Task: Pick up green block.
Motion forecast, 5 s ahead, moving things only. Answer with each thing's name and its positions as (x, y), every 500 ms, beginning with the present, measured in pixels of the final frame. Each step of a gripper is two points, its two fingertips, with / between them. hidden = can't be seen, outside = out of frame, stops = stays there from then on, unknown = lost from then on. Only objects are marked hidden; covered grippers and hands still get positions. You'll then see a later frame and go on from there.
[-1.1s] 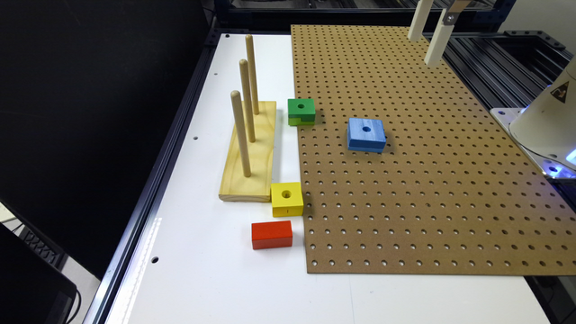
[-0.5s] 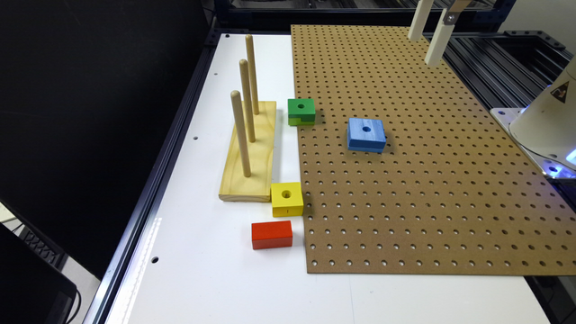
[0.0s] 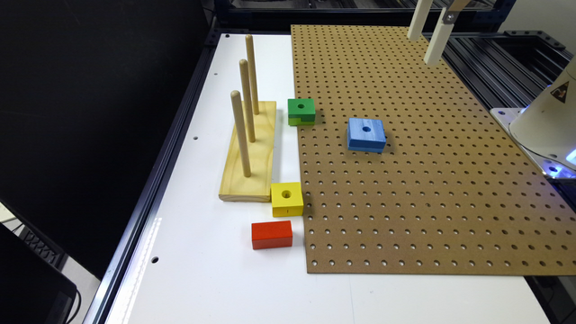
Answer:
robot gripper: (430, 63)/(412, 38) (422, 59)/(405, 34) (397, 61)/(383, 36) (379, 60)/(367, 35) (362, 58)/(352, 33) (342, 57)/(335, 33) (331, 56)/(325, 32) (322, 54)/(318, 30) (314, 61)/(311, 37) (311, 73)/(308, 49) (309, 83)/(306, 58)

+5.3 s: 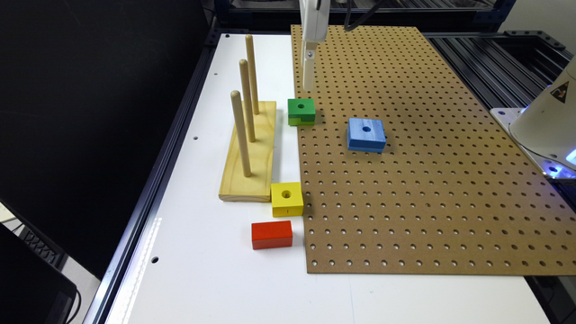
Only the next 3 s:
green block: (301, 112) (301, 112) (301, 112) (301, 112) (301, 112) (301, 103) (300, 92)
robot gripper: (308, 89)/(305, 63) (306, 100)/(304, 75) (305, 112)/(303, 86) (303, 127)/(302, 101) (303, 128)/(301, 108) (303, 119)/(301, 100) (301, 108)/(301, 89)

